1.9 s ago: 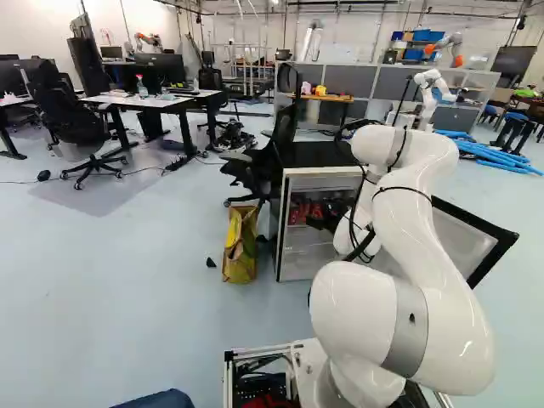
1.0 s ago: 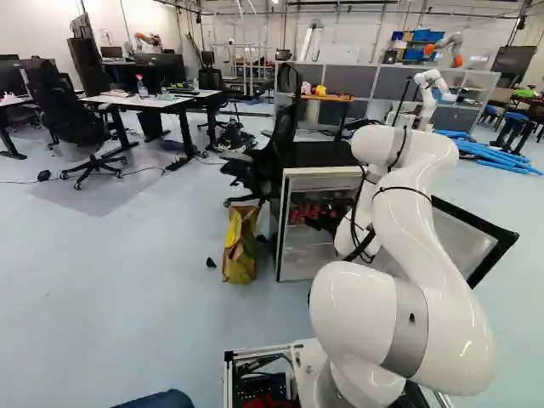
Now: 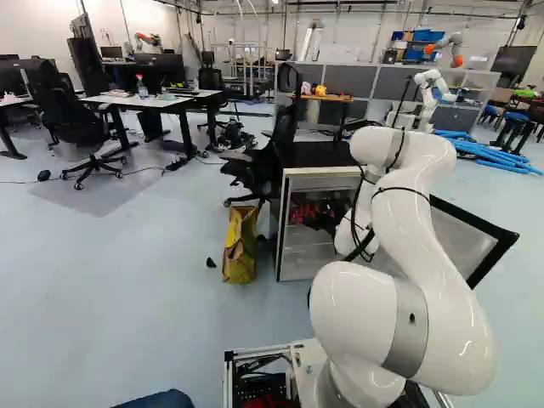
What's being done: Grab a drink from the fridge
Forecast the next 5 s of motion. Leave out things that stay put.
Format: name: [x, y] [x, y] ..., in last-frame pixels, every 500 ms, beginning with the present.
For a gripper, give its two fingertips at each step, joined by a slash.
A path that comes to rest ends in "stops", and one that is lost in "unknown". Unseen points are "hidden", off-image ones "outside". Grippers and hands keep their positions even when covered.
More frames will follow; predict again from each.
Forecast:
robot's right gripper: [297, 216]/[307, 213] [296, 215]/[306, 212] [295, 215]/[305, 211] [294, 215]/[303, 211] [292, 215]/[302, 211] [291, 215]/[300, 211] [289, 215]/[299, 211] [288, 215]/[298, 210] [290, 214]/[296, 211] [290, 216]/[297, 213] [295, 219]/[302, 216]

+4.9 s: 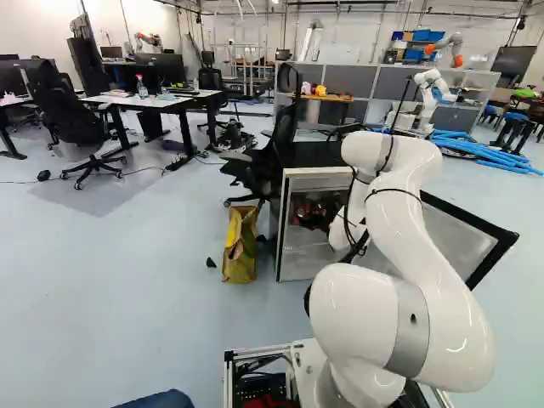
red soda can: [298, 215] [303, 215] [308, 216] [314, 217] [318, 219] [321, 220] [325, 221] [327, 217] [330, 211] [333, 206] [337, 199]
robot's right gripper: [294, 219]/[301, 216] [300, 218]/[307, 216] [305, 217]/[313, 215] [310, 218]/[318, 217] [314, 221]/[322, 219] [317, 222]/[325, 219] [320, 223]/[329, 220] [323, 219]/[331, 215] [324, 212]/[333, 209] [327, 208]/[337, 204] [333, 200]/[343, 196]

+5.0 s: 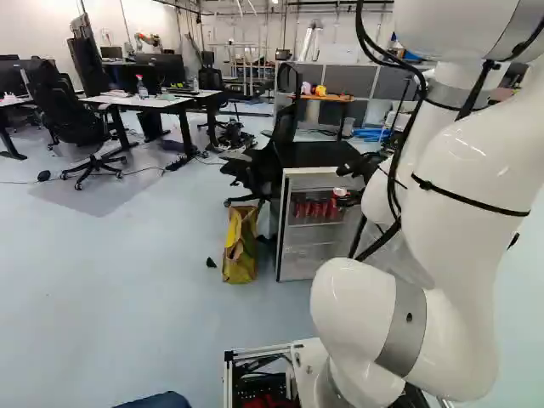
red soda can: [337, 199] [344, 190] [350, 179] [351, 169] [351, 159] [352, 149] [348, 147] [345, 147] stops
robot's right gripper: [333, 200]/[343, 196] [339, 190]/[350, 187] [344, 180]/[356, 177] [347, 168]/[359, 166] [348, 156]/[360, 154] [346, 149]/[357, 146] [341, 147]/[353, 145] [338, 148]/[350, 146] [337, 142]/[348, 140] [334, 145]/[344, 143] [334, 145]/[344, 144]

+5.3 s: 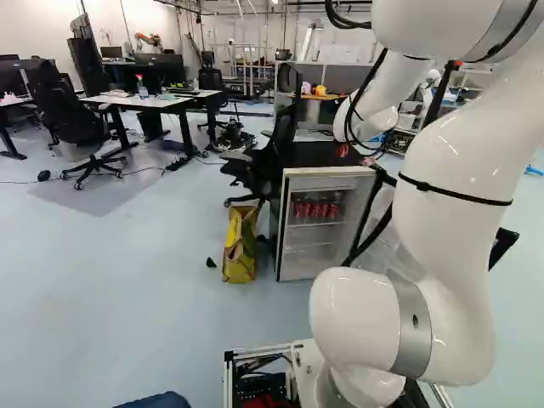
red soda can: [344, 146] [347, 147] [343, 147] [340, 147] [338, 146] [337, 147] [337, 151] stops
robot's right gripper: [336, 146]/[346, 144] [339, 146]/[350, 144] [336, 147]/[347, 145] [330, 145]/[340, 143] [330, 145]/[340, 144] [330, 145]/[341, 146] [331, 150]/[342, 150] [332, 152]/[343, 152] [331, 154]/[342, 154] [331, 154]/[342, 154] [326, 153]/[349, 153]

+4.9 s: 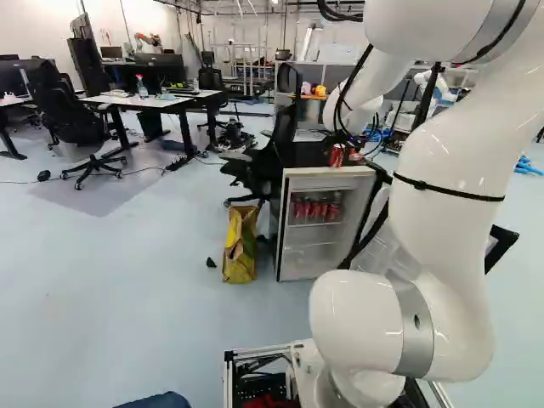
robot's right gripper: [328, 153]/[346, 153] [323, 153]/[355, 154] [326, 156]/[360, 157] [329, 152]/[363, 154] [338, 150]/[373, 155] [352, 153]/[387, 161] [365, 158]/[400, 168] [379, 164]/[416, 175] [394, 169]/[433, 182] [409, 174]/[450, 188] [418, 185]/[461, 200]

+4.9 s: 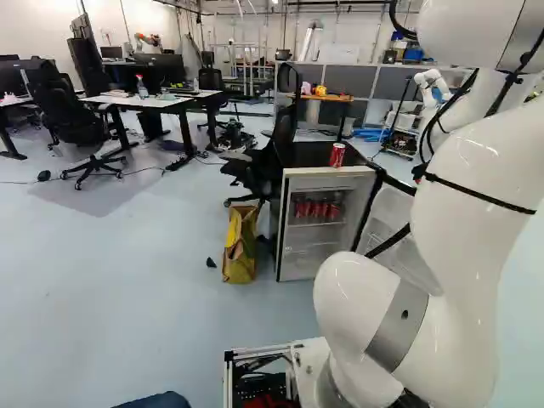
black fridge door with white lining: [422, 249] [422, 249] [422, 249] [422, 249] [419, 251] [414, 254] [408, 258] [394, 261] [382, 262] [370, 262] [361, 261]
robot's right gripper: [417, 183]/[459, 198] [421, 188]/[463, 202] [420, 187]/[461, 200] [421, 190]/[462, 203] [424, 197]/[465, 210] [422, 209]/[465, 223] [422, 219]/[468, 233] [419, 224]/[466, 239] [412, 230]/[460, 245] [403, 236]/[453, 252] [392, 237]/[441, 252]

